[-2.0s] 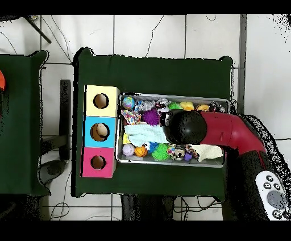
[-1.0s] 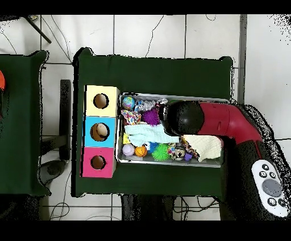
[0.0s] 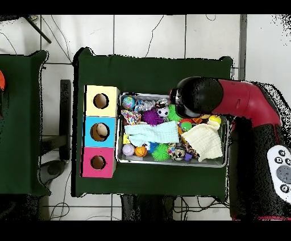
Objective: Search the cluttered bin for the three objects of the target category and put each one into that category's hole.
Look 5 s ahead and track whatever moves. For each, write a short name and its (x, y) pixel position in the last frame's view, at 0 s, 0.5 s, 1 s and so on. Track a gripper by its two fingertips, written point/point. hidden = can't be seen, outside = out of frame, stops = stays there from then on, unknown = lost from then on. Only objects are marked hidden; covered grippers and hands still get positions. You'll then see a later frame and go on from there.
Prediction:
gripper: (181, 97)/(192, 98) (185, 90)/(196, 91) (186, 87)/(196, 89) (185, 88)/(195, 89) (182, 91)/(192, 92) (181, 91)/(190, 92) (183, 87)/(192, 88) (184, 83)/(193, 84) (185, 83)/(194, 84) (183, 80)/(192, 80) (178, 76)/(186, 76)

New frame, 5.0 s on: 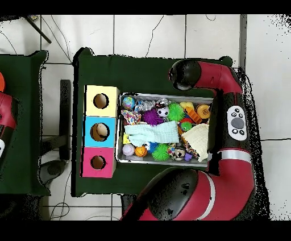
gripper: (177, 76)/(186, 76) (182, 73)/(191, 74) (193, 72)/(203, 73) (194, 73)/(204, 74) (195, 88)/(205, 89) (195, 93)/(205, 94) (195, 93)/(205, 94) (192, 93)/(202, 94) (189, 93)/(198, 94) (186, 94)/(195, 95) (185, 95)/(194, 96)

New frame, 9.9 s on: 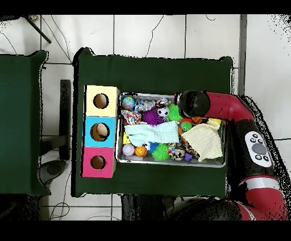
gripper: (182, 98)/(190, 98) (182, 98)/(190, 99) (182, 98)/(190, 99) (182, 99)/(191, 99) (185, 100)/(194, 101) (189, 102)/(197, 103) (188, 103)/(196, 104) (184, 107)/(193, 107) stops

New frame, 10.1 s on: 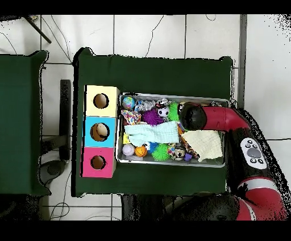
gripper: (185, 107)/(193, 107) (185, 107)/(194, 107) (185, 107)/(194, 107) (188, 107)/(191, 107) (188, 107)/(191, 107) (191, 107)/(191, 107) (196, 105)/(196, 105) (205, 103)/(205, 103) (214, 98)/(214, 98) (214, 98)/(214, 98) (206, 103)/(206, 103)

